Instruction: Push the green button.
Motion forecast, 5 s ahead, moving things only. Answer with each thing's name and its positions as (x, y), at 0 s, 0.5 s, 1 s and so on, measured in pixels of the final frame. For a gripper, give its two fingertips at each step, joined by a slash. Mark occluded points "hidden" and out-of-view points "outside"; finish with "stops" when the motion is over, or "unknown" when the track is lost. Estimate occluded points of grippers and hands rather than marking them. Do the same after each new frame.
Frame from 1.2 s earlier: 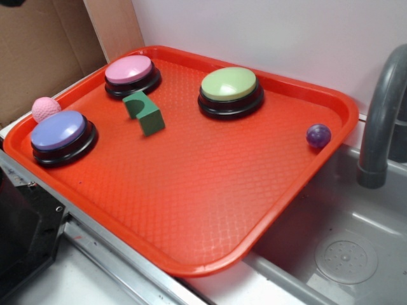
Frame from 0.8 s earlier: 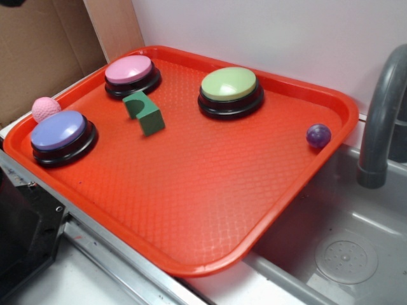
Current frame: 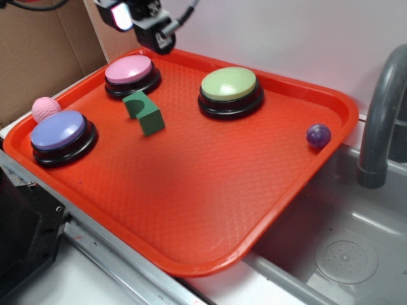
robot's right gripper: (126, 32)/(158, 48) (151, 56)/(185, 68) (152, 56)/(185, 68) (193, 68)/(227, 82) (202, 73)/(236, 85) (177, 62)/(211, 76) (147, 27)/(180, 44) (141, 29)/(174, 44) (122, 34)/(153, 47) (115, 32)/(147, 44) (111, 27)/(144, 40)

